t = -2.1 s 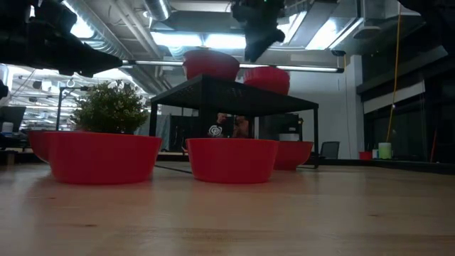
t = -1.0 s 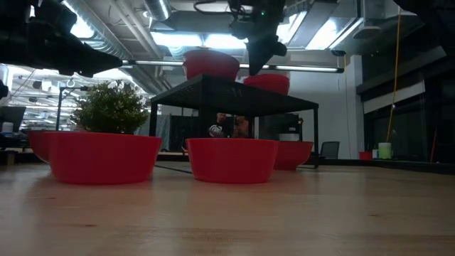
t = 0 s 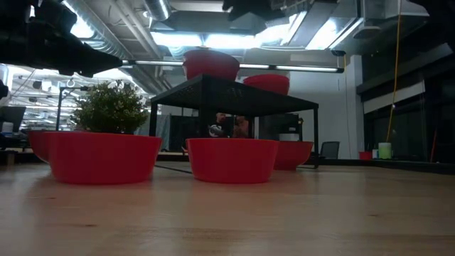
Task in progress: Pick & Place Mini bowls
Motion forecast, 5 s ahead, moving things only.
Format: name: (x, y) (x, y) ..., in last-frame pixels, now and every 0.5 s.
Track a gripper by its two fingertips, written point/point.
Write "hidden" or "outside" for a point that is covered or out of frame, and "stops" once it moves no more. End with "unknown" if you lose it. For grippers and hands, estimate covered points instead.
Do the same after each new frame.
red flat-bottomed bowl: (232, 160) (232, 160) (232, 160) (232, 160) (232, 160) (231, 160) (231, 160) (234, 159) (245, 154) hidden hidden
robot's right gripper: (221, 2)/(226, 12) outside outside/(229, 13) (245, 74)/(235, 80) (258, 140)/(250, 137) (217, 92)/(212, 93) (239, 140)/(235, 138) (240, 141)/(240, 141) (239, 111)/(239, 111) outside outside

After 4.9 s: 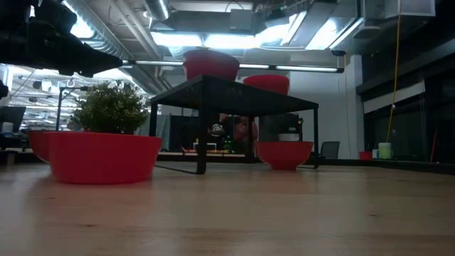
red flat-bottomed bowl: hidden hidden hidden (178, 5) (185, 15) (215, 36) (247, 51) (267, 60) (267, 65) (267, 76) (266, 82)
robot's right gripper: outside outside outside outside outside (207, 16)/(207, 16) (249, 38)/(249, 39) (255, 42)/(255, 42) (253, 50)/(253, 50) (252, 65)/(253, 65) (250, 62)/(253, 63)

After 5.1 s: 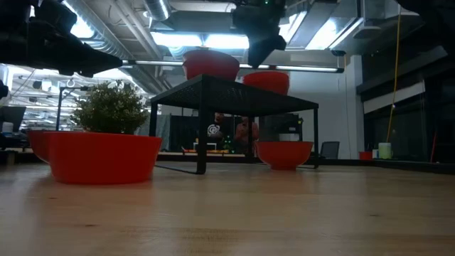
red round footed bowl: (284, 155) (284, 155) (284, 155) (284, 155) (284, 155) (284, 155) (284, 155) (284, 155) (284, 155) (289, 154) (299, 149)
robot's right gripper: (249, 58)/(253, 60) (250, 45)/(255, 49) (243, 15)/(247, 21) outside/(241, 2) outside (290, 33)/(285, 36) (300, 101)/(294, 97) (304, 133)/(298, 126) (297, 142)/(291, 135) (295, 142)/(295, 141) (303, 135)/(303, 134)

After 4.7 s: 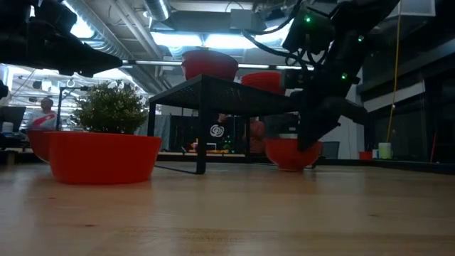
red round footed bowl: (293, 154) (303, 146) (291, 95) (245, 32) (232, 34) (205, 16) (209, 27) (215, 30) (214, 41) (213, 53) (211, 56)
robot's right gripper: (297, 141)/(296, 141) (305, 122)/(304, 122) (298, 54)/(297, 55) outside outside outside (211, 9)/(211, 9) (216, 10)/(216, 11) (214, 29)/(214, 29) (216, 34)/(215, 35) (216, 34)/(215, 36)

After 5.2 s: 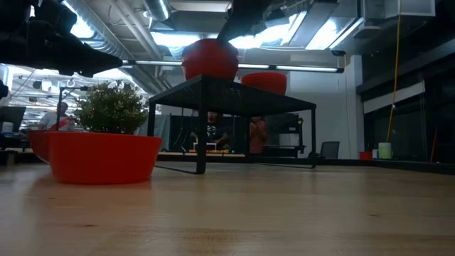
red flat-bottomed bowl: (103, 157) (103, 157) (103, 157) (103, 157) (103, 157) (103, 157) (103, 157) (99, 91) (96, 51) hidden hidden
robot's right gripper: (216, 32)/(215, 35) outside outside outside (131, 88)/(118, 90) (98, 111)/(95, 106) (117, 149)/(115, 142) (135, 153)/(135, 153) outside outside outside

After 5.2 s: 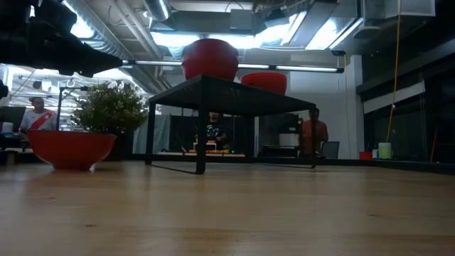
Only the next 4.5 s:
red flat-bottomed bowl: hidden (220, 2) (237, 26) (253, 50) (265, 71) (264, 77) (263, 76) (261, 75) (261, 77) (261, 79)
robot's right gripper: outside outside (242, 20)/(242, 20) (252, 32)/(252, 32) (251, 60)/(251, 60) (252, 68)/(253, 69) (249, 67)/(253, 68) (242, 40)/(247, 44) (243, 51)/(244, 52) (241, 56)/(242, 56)

